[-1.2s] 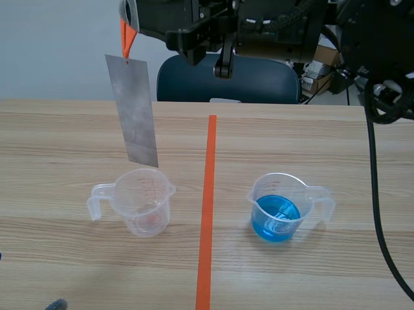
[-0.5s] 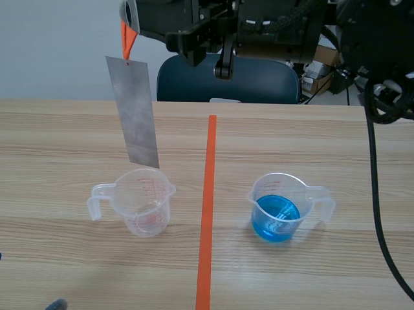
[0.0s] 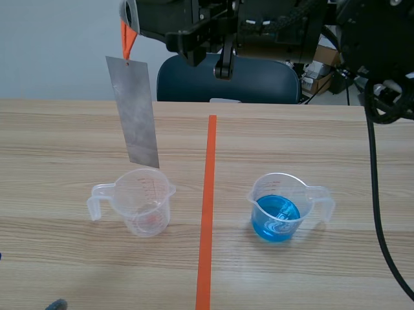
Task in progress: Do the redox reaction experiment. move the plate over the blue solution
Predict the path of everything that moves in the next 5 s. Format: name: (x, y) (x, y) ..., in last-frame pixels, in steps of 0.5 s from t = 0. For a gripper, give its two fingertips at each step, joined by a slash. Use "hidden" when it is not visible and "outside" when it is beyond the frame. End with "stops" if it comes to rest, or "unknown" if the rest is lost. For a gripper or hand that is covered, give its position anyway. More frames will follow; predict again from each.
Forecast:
metal plate with orange loop: (135, 112) (155, 113) (175, 113) (195, 114) (251, 104) (299, 102) (302, 111) (304, 121) stops
robot's left gripper: outside/(55, 306) outside/(54, 306) outside/(55, 307) (2, 251)/(58, 294) (66, 220)/(81, 233) (126, 216)/(126, 216) (165, 207)/(165, 207) (182, 209)/(182, 209) (182, 199)/(182, 199) (197, 192)/(197, 192) (207, 178)/(207, 178)
robot's right gripper: (137, 9)/(138, 9) (137, 9)/(138, 9) (158, 5)/(159, 5) (208, 15)/(209, 15) outside outside (351, 11)/(352, 11) (349, 17)/(349, 17) (343, 19)/(343, 18) stops

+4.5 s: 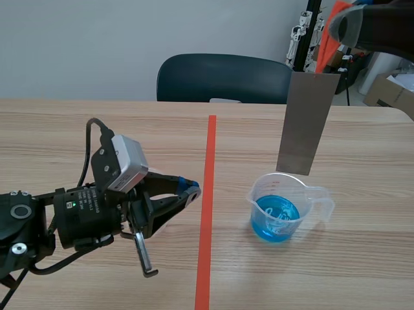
robot's left gripper: (197, 192)/(197, 192) (207, 178)/(207, 178) (228, 180)/(228, 180) (235, 180)/(235, 180) stops

